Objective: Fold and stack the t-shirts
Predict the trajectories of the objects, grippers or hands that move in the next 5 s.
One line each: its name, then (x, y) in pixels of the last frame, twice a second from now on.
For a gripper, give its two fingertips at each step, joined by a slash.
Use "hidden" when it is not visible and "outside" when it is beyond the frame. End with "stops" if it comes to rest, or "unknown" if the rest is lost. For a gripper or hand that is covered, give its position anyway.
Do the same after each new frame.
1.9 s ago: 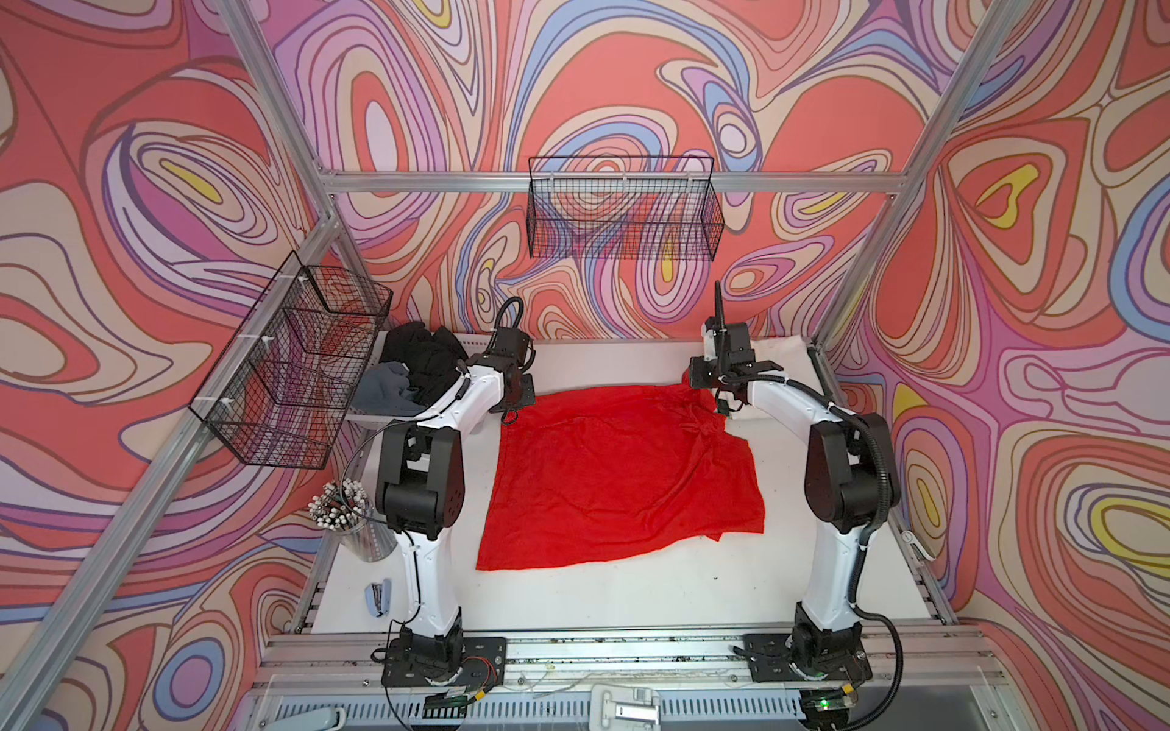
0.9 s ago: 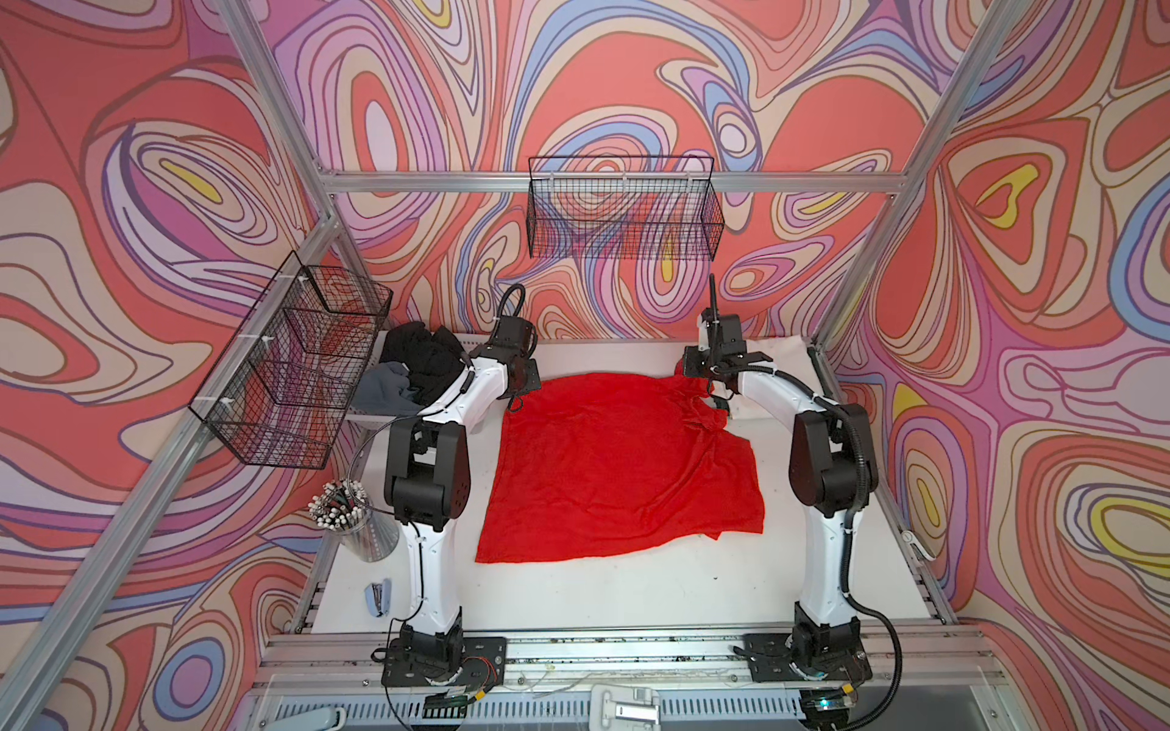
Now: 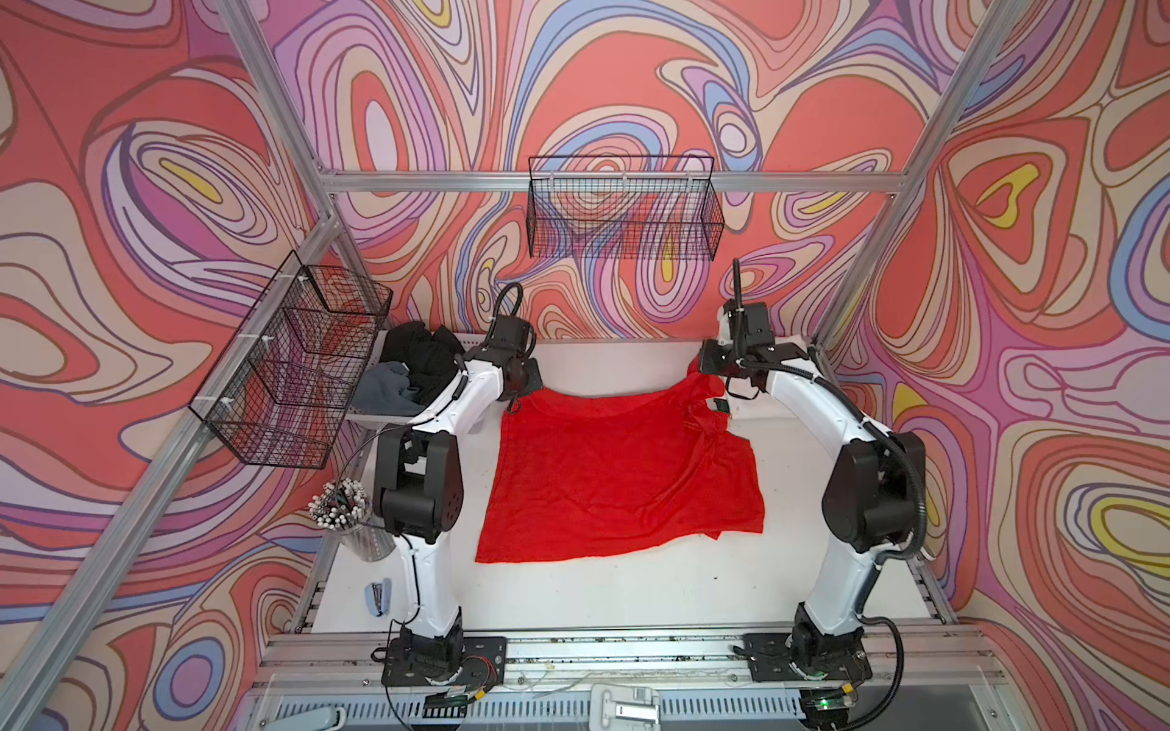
red t-shirt: (620, 473) (625, 475) (630, 476) (628, 471) (632, 394) (642, 390) (623, 424) (600, 439) (621, 408) (643, 383) (612, 411)
left gripper: (525, 393)/(532, 391) (521, 386)/(527, 385) (517, 380)/(523, 378) (520, 367)/(526, 365) (494, 340)/(501, 339) (458, 330)/(467, 330) (492, 345)/(500, 344) (523, 350)/(530, 348) (493, 330)/(501, 329) (441, 313)/(450, 313) (490, 333)/(498, 332)
right gripper: (700, 367)/(706, 371) (713, 354)/(718, 358) (725, 341)/(730, 345) (722, 333)/(728, 336) (768, 311)/(773, 316) (834, 267)/(839, 274) (762, 297)/(767, 303) (710, 329)/(716, 332) (783, 293)/(789, 299) (840, 245)/(846, 252) (748, 298)/(753, 303)

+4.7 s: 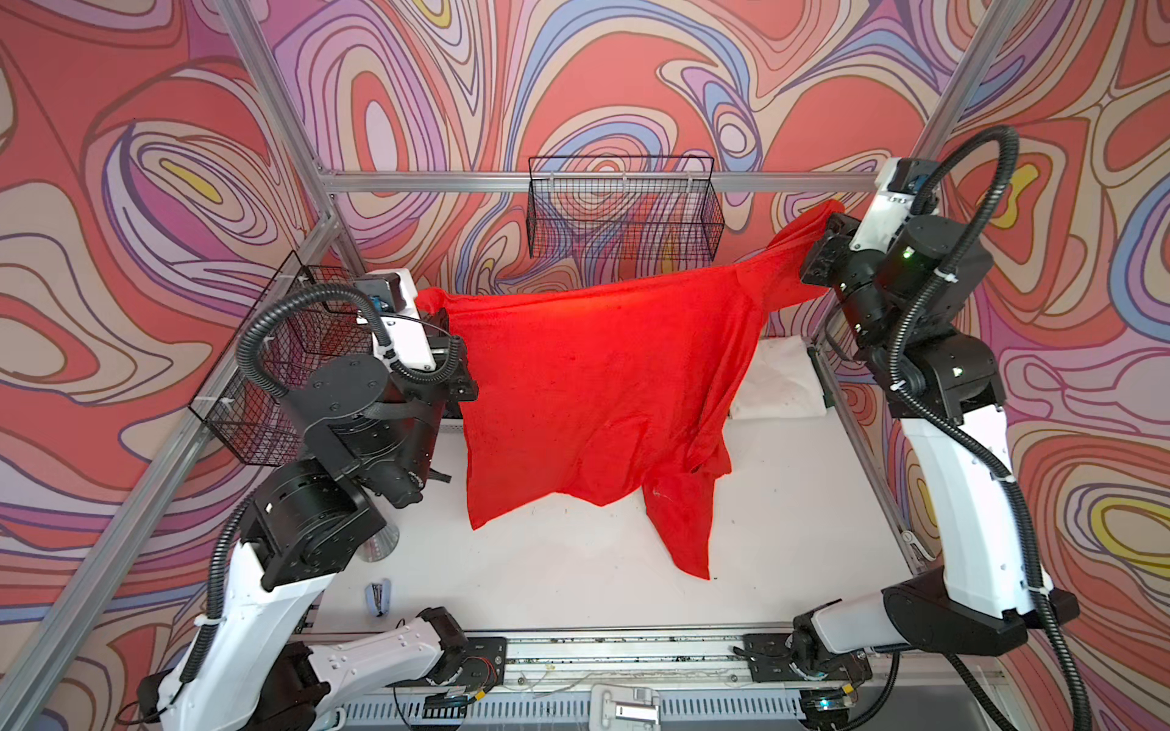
red t-shirt: (618, 384) (609, 429) (600, 428) (604, 432) (605, 433) (605, 433) (605, 433) (607, 434) (618, 441) (626, 456) (632, 460)
left gripper: (433, 309)/(442, 309) (528, 349)/(536, 347) (530, 353)/(537, 351) (537, 356)/(545, 354) (542, 370)/(551, 369) (543, 395)/(556, 395) (541, 435)/(558, 435) (531, 453)/(548, 452) (523, 459)/(540, 458) (516, 462)/(532, 462) (508, 488)/(524, 486)
right gripper: (814, 252)/(819, 260) (704, 329)/(709, 333) (678, 338)/(684, 342) (674, 354)/(681, 356) (677, 384)/(686, 388) (691, 423)/(699, 431) (695, 487)/(701, 497) (695, 515)/(699, 522) (716, 531)/(720, 538) (741, 545)/(744, 553) (715, 501)/(720, 510)

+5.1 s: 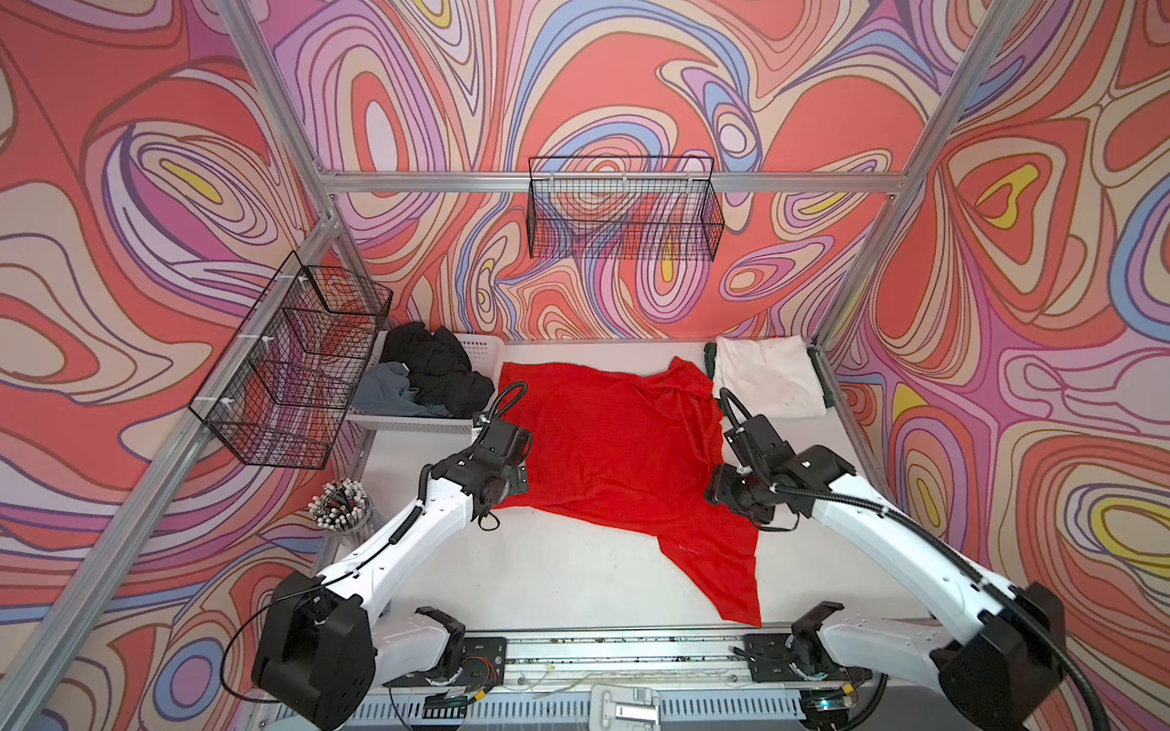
red t-shirt: (633, 461) (633, 461) (633, 461) (633, 461) (633, 461) (630, 462) (614, 475) (596, 484) stops
left gripper: (506, 493)/(523, 492) (502, 501)/(519, 498) (499, 506)/(516, 503) (499, 503)/(516, 500) (500, 497)/(515, 493) (503, 496)/(511, 492) (479, 500)/(489, 496) (468, 493)/(483, 490) (477, 493)/(493, 488) stops
right gripper: (709, 492)/(715, 501) (693, 460)/(701, 468) (682, 434)/(692, 441) (689, 432)/(698, 439) (691, 435)/(699, 440) (700, 433)/(706, 438) (700, 434)/(705, 439) (697, 451)/(702, 459) (697, 451)/(702, 459) (690, 449)/(695, 455) (683, 444)/(689, 450)

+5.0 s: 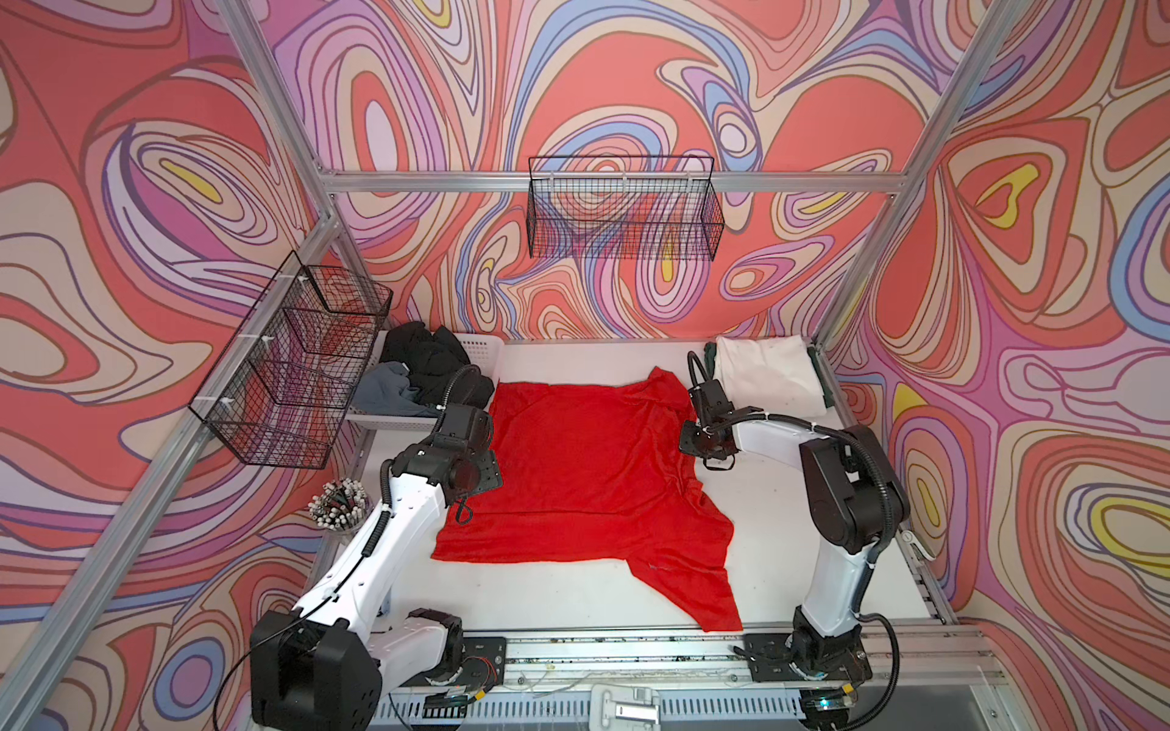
red t-shirt: (596, 484) (603, 483) (612, 482) (625, 482) stops
left gripper: (481, 492)/(497, 488) (481, 493)/(497, 488) (481, 493)/(497, 488) (498, 452)/(514, 448) (522, 404)/(538, 400) (526, 393)/(542, 389) stops
right gripper: (682, 446)/(687, 451) (701, 420)/(706, 424) (714, 429)/(719, 432) (715, 407)/(722, 413) (681, 364)/(689, 370) (666, 371)/(674, 376) (668, 371)/(676, 376) (663, 376)/(670, 382) (654, 409)/(661, 415) (636, 396)/(643, 401) (637, 406)/(644, 410)

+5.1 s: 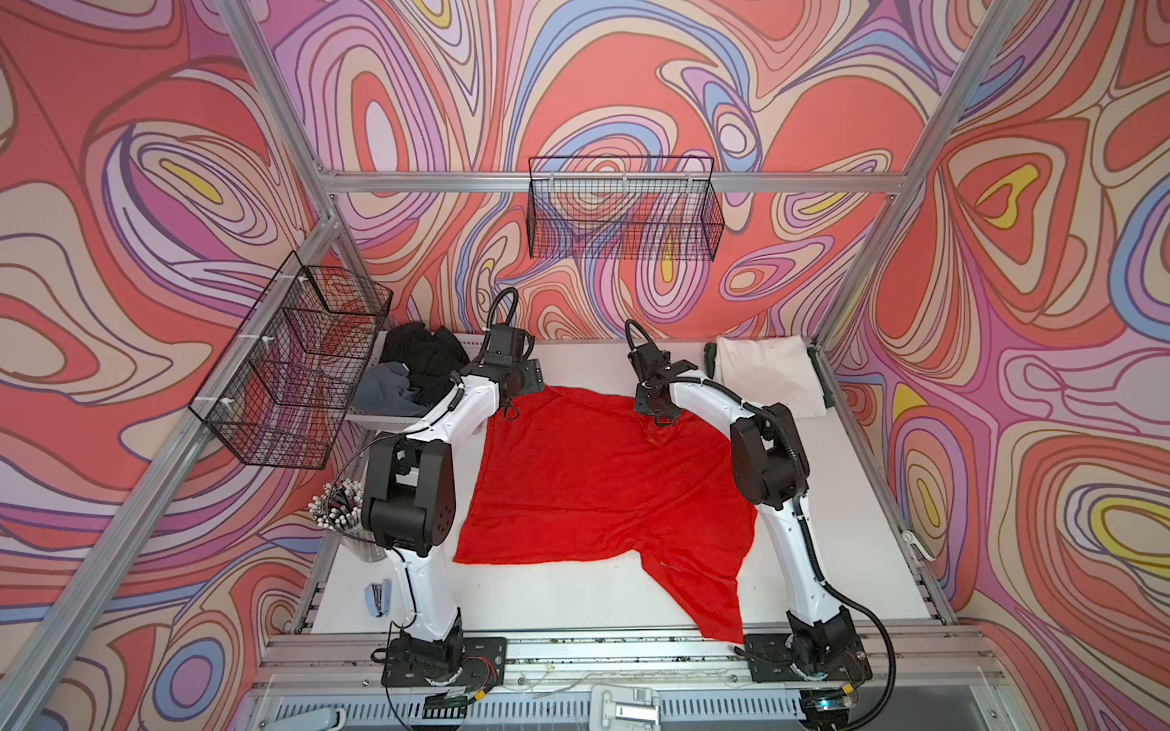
right gripper: (638, 409)/(645, 413) (643, 410)/(650, 414) (648, 404)/(656, 407) (659, 407)/(666, 411) (675, 422)/(682, 425) (684, 412)/(691, 416) (681, 402)/(688, 408) (678, 401)/(686, 407) (679, 405)/(687, 411) (683, 409)/(690, 414) (700, 419)/(708, 426)

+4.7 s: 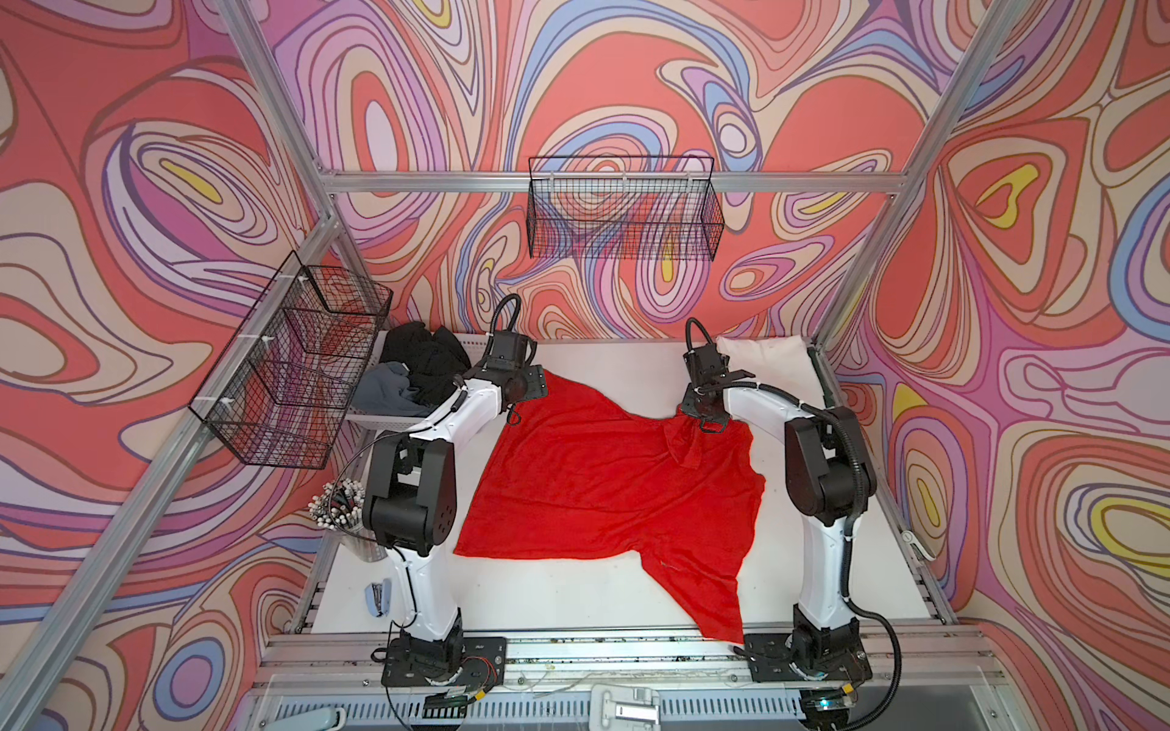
left gripper: (528, 398)/(543, 395) (530, 402)/(545, 398) (536, 394)/(553, 391) (547, 390)/(563, 385) (548, 379)/(563, 375) (542, 383)/(557, 378) (539, 385)/(552, 380) (531, 387)/(539, 383) (525, 398)/(532, 395) (519, 408)/(526, 406) (516, 440)/(523, 439)
right gripper: (686, 409)/(693, 415) (713, 428)/(722, 435) (720, 469)/(729, 479) (716, 491)/(726, 500) (715, 486)/(724, 495) (713, 481)/(722, 490) (709, 470)/(717, 478) (706, 443)/(712, 449) (717, 435)/(722, 440) (729, 440)/(735, 445) (739, 451)/(744, 457)

